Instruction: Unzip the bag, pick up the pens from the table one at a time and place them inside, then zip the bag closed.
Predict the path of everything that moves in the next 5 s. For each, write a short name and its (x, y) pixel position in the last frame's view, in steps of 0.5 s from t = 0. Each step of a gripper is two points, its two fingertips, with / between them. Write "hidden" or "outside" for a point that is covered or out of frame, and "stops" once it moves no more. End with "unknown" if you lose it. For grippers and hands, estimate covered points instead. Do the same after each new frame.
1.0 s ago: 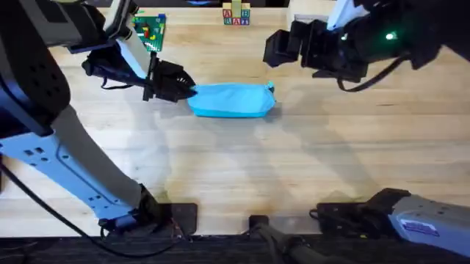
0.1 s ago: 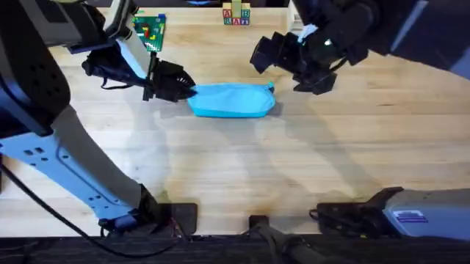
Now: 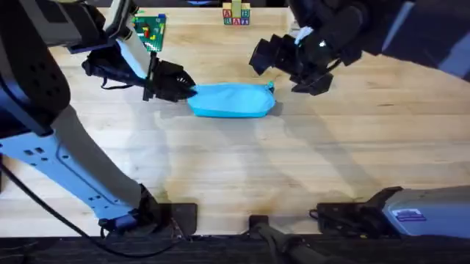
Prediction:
robot's right gripper: (264, 71)/(294, 86) (265, 76)/(286, 86) (268, 77)/(283, 85) (270, 82)/(278, 86) (273, 84)/(273, 84) (273, 84)/(274, 84) (279, 85)/(279, 85) (291, 87)/(292, 87) (294, 94)/(294, 94) (321, 93)/(321, 93) (332, 86)/(332, 86)

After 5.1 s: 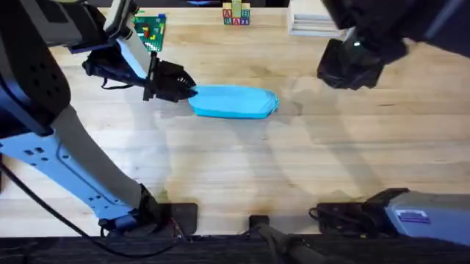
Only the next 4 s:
robot's left gripper: (197, 89)/(197, 89) (196, 88)/(196, 90) (195, 75)/(194, 103) (195, 74)/(194, 103) (190, 77)/(191, 102) (180, 69)/(184, 95) (177, 69)/(187, 97) (167, 75)/(187, 101) (148, 89)/(181, 107)
robot's right gripper: (336, 81)/(336, 81) (307, 77)/(350, 82) (302, 90)/(343, 89) (302, 93)/(343, 90) (302, 93)/(343, 90) (302, 93)/(343, 90) (302, 93)/(343, 90) (302, 93)/(343, 90) (307, 109)/(348, 101)

